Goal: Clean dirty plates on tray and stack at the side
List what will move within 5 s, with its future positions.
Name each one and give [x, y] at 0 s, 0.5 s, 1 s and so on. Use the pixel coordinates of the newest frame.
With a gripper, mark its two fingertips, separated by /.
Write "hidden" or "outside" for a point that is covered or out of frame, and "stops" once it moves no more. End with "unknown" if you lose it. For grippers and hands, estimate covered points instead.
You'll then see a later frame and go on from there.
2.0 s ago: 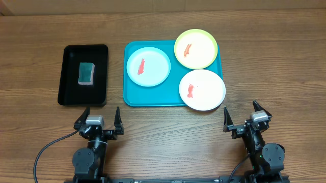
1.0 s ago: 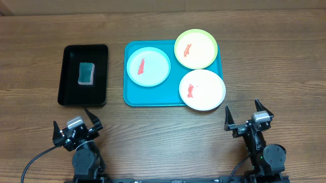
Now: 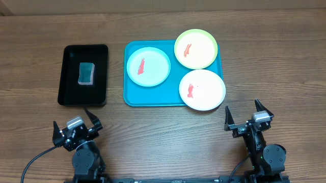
robot's left gripper: [56, 122]/[84, 108] [56, 122]/[84, 108] [56, 122]/[84, 108] [56, 122]/[84, 108] [56, 122]/[84, 108] [56, 122]/[84, 108] [56, 122]/[84, 108] [56, 122]/[84, 108] [55, 123]/[83, 109] [63, 116]/[92, 106] [55, 109]/[87, 99]

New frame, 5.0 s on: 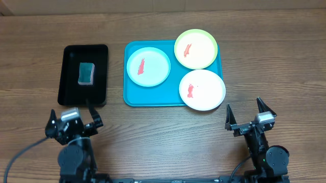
robot's left gripper: [55, 109]/[87, 99] [70, 83]/[101, 81] [87, 68]/[117, 71] [99, 75]/[126, 77] [84, 72]/[113, 69] [80, 62]/[109, 58] [81, 64]/[109, 60] [82, 69]/[108, 62] [82, 69]/[108, 62] [81, 74]/[105, 69] [71, 71]/[95, 68]
robot's right gripper: [229, 104]/[257, 98] [233, 98]/[263, 92] [223, 86]/[251, 77] [207, 82]/[229, 75] [198, 62]/[220, 62] [173, 59]/[195, 60] [165, 57]/[180, 58] [164, 64]/[174, 65] [169, 68]/[172, 68] stops

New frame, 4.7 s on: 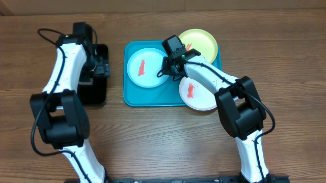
green sponge: [86, 74] [86, 74] [86, 74] [86, 74] [86, 74] [86, 74] [86, 74] [88, 72] [92, 68] [96, 65] [100, 64]
robot's left gripper: [82, 79]/[104, 75] [76, 70]/[95, 68] [82, 76]/[98, 75] [77, 69]/[93, 69] [77, 70]/[93, 70] [76, 70]/[92, 70] [80, 74]/[95, 73] [84, 76]/[95, 75] [89, 79]/[89, 79] [94, 69]/[94, 69] [91, 65]/[91, 65]

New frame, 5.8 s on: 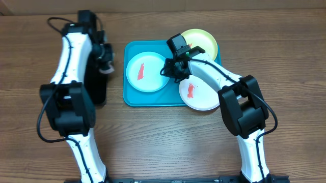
light blue plate: [148, 72] [149, 72] [149, 73] [150, 73] [150, 74] [149, 74] [148, 76] stops
green sponge: [107, 63] [134, 61] [138, 70] [146, 73] [146, 75] [143, 74] [147, 72] [145, 75] [149, 77] [134, 82] [153, 77]
robot's left gripper: [108, 63]/[108, 63] [141, 56]/[141, 56] [140, 72]/[140, 72] [151, 74]/[151, 74] [139, 70]/[139, 70] [147, 83]/[148, 83] [148, 63]/[148, 63] [143, 82]/[143, 82] [150, 70]/[151, 70] [133, 83]/[133, 83] [154, 78]/[155, 78]
robot's right gripper: [171, 74]/[171, 74] [172, 75]/[172, 75] [172, 75]/[172, 75] [172, 76]/[172, 76] [172, 76]/[172, 76] [171, 76]/[171, 76] [169, 79]/[169, 79] stops

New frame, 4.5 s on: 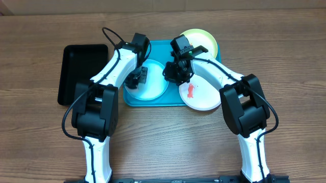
light blue plate: [147, 80] [146, 77] [146, 78] [146, 79] [146, 78] [148, 79] [155, 73] [162, 66] [171, 59] [171, 53] [181, 50]
green sponge: [133, 82] [154, 76] [148, 83] [144, 85] [146, 75] [140, 83] [135, 69] [131, 55] [129, 51] stops
robot's left gripper: [134, 84]/[134, 84] [155, 77]/[155, 77] [133, 78]/[133, 78] [152, 85]/[152, 85] [142, 75]/[142, 75] [150, 85]/[150, 85] [145, 67]/[145, 67] [129, 51]/[129, 51] stops
robot's right gripper: [168, 80]/[168, 80] [168, 80]/[168, 80] [168, 80]/[168, 80] [168, 80]/[168, 80] [168, 80]/[168, 80] [168, 80]/[168, 80] [168, 80]/[168, 80] [181, 72]/[181, 72] [192, 59]/[192, 59] [185, 54]/[185, 54] [200, 60]/[200, 60]

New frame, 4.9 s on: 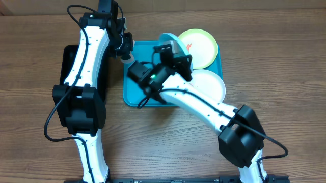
light blue plate: [175, 53] [206, 38] [265, 44] [261, 62] [258, 67] [256, 72] [254, 72] stops
robot's right gripper: [194, 59]/[194, 59] [236, 46]/[236, 46] [290, 64]/[290, 64] [277, 78]/[277, 78] [271, 78]/[276, 83] [267, 73]/[277, 81] [261, 68]/[270, 75] [253, 76]/[261, 82] [252, 76]/[262, 83] [256, 61]/[271, 71] [225, 85]/[239, 89]

